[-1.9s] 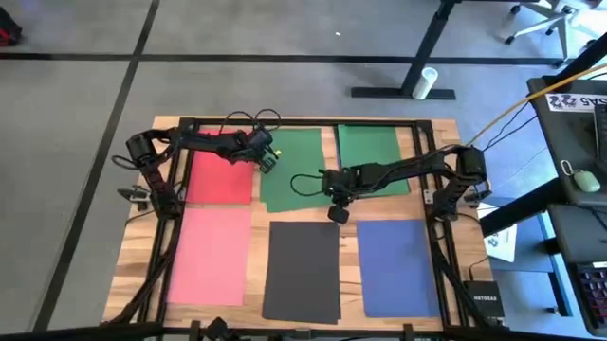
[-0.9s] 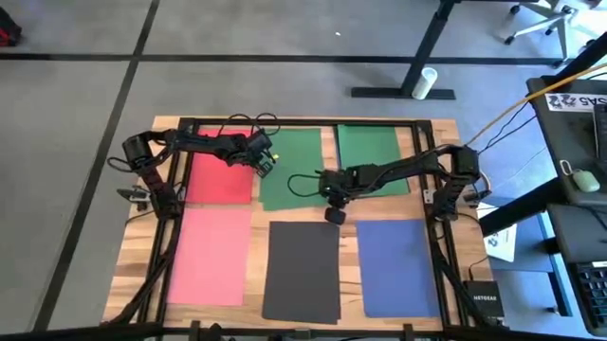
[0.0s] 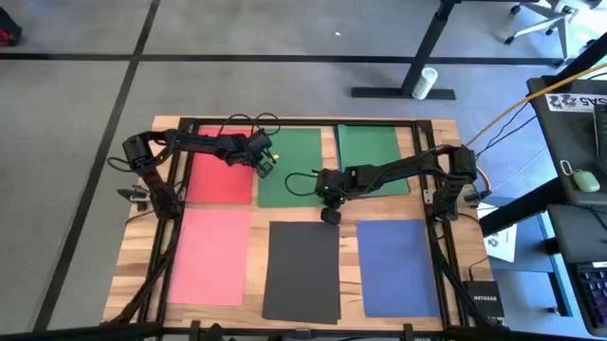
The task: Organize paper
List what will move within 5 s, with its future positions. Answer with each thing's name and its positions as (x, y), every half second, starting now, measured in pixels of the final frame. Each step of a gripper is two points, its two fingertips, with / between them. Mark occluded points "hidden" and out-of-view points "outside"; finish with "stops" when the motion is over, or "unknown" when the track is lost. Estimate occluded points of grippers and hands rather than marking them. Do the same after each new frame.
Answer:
left gripper: (278, 157)/(273, 152) (278, 157)/(273, 152) (278, 157)/(273, 152) (278, 157)/(273, 152) (279, 157)/(274, 152) (279, 157)/(274, 152) (279, 158)/(275, 154) (282, 167)/(277, 161) (285, 178)/(280, 171) (286, 184)/(281, 176) (287, 190)/(282, 181)
right gripper: (315, 189)/(313, 171) (313, 190)/(310, 172) (307, 193)/(304, 174) (306, 190)/(303, 171) (306, 190)/(303, 171) (306, 190)/(303, 171) (307, 189)/(304, 170) (318, 190)/(314, 175) (330, 192)/(325, 181) (334, 191)/(330, 181) (338, 190)/(335, 181)

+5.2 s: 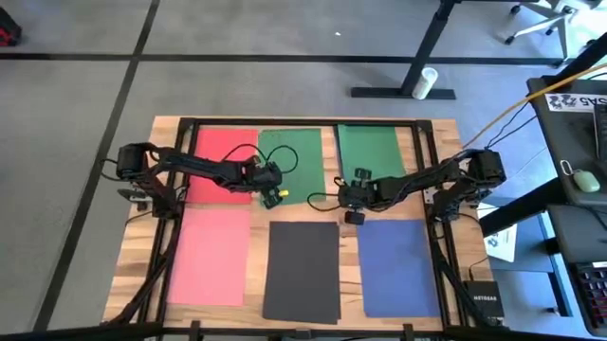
green paper sheet 2: (373, 160) (373, 160) (373, 160) (373, 160) (373, 160) (373, 160) (373, 160) (373, 160) (371, 160) (364, 163) (349, 169)
right gripper: (340, 189)/(337, 181) (339, 188)/(336, 180) (333, 192)/(329, 180) (332, 193)/(327, 181) (336, 192)/(332, 181) (338, 187)/(336, 179) (337, 185)/(335, 179) (336, 183)/(334, 178) (335, 182)/(334, 179) (328, 184)/(327, 181) (317, 182)/(316, 179)

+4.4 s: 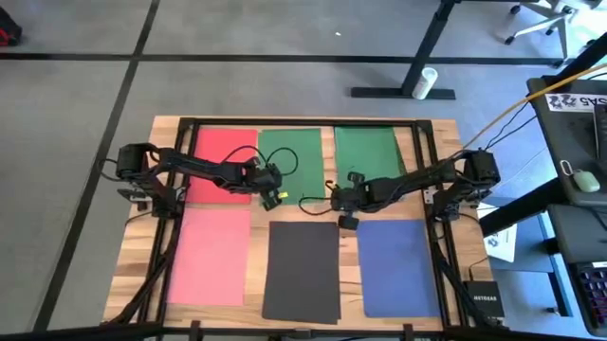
green paper sheet 2: (367, 162) (353, 168) (335, 173) (324, 175) (311, 174) (299, 173) (297, 170) (295, 167) stops
left gripper: (287, 194)/(283, 185) (285, 196)/(282, 186) (278, 200)/(279, 188) (268, 203)/(273, 192) (258, 201)/(265, 191) (249, 198)/(256, 189) (249, 198)/(256, 189) (249, 198)/(256, 189) (249, 198)/(256, 189) (251, 190)/(256, 183) (254, 182)/(255, 177)
right gripper: (330, 185)/(329, 182) (319, 182)/(318, 179) (312, 181)/(311, 178) (305, 173)/(305, 170) (288, 175)/(288, 172) (270, 177)/(270, 173) (269, 172)/(269, 168) (268, 168)/(268, 164) (267, 170)/(267, 165) (273, 170)/(273, 162) (280, 170)/(279, 160)

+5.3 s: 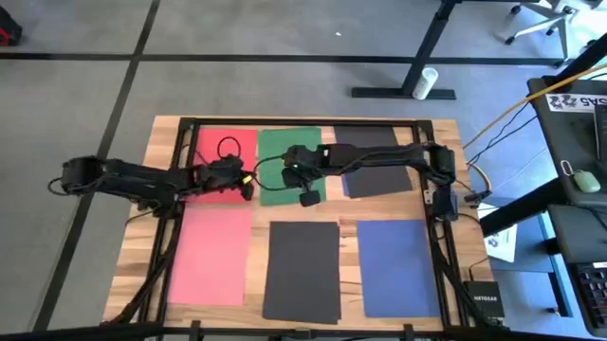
left gripper: (255, 177)/(255, 173) (270, 168)/(267, 162) (270, 162)/(265, 157) (270, 159)/(265, 154) (271, 158)/(266, 153) (271, 158)/(267, 153) (272, 159)/(267, 154) (272, 159)/(267, 154) (272, 159)/(267, 154) (271, 174)/(267, 169) (270, 187)/(266, 180)
right gripper: (284, 170)/(283, 158) (297, 167)/(295, 155) (313, 156)/(313, 142) (316, 153)/(317, 139) (317, 152)/(318, 138) (318, 149)/(318, 135) (316, 148)/(318, 134) (315, 147)/(317, 134) (317, 148)/(319, 134) (316, 168)/(315, 153) (320, 174)/(319, 160)

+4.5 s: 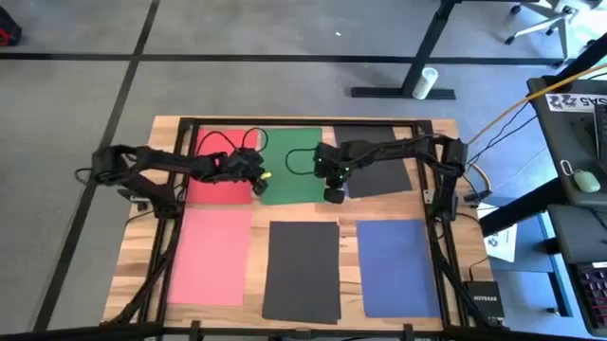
left gripper: (271, 174)/(267, 169) (270, 187)/(266, 180) (270, 187)/(266, 180) (270, 187)/(266, 180) (269, 185)/(265, 178) stops
right gripper: (316, 168)/(315, 153) (320, 174)/(319, 160) (318, 175)/(316, 161) (315, 176)/(314, 162) (318, 177)/(316, 163) (318, 177)/(316, 163) (322, 181)/(321, 166) (328, 186)/(325, 173) (333, 190)/(329, 181) (335, 190)/(332, 182) (339, 186)/(336, 180)

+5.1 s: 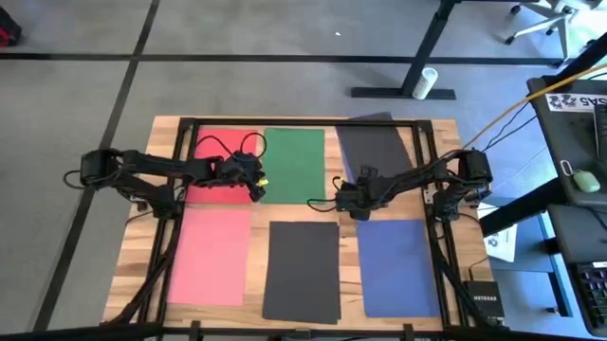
black paper sheet: (375, 152) (377, 148) (377, 148) (374, 149) (372, 150) (370, 152) (368, 157) (366, 161) (366, 164) stops
blue paper sheet: (373, 156) (374, 154) (374, 154) (372, 155) (370, 156) (368, 158) (367, 162) (365, 166) (364, 170) stops
right gripper: (340, 186)/(337, 180) (340, 185)/(337, 179) (340, 184)/(338, 176) (341, 184)/(338, 174) (342, 184)/(338, 172) (343, 184)/(338, 170) (344, 184)/(340, 170) (345, 185)/(341, 170) (343, 188)/(339, 173) (338, 191)/(334, 177) (336, 199)/(329, 188)

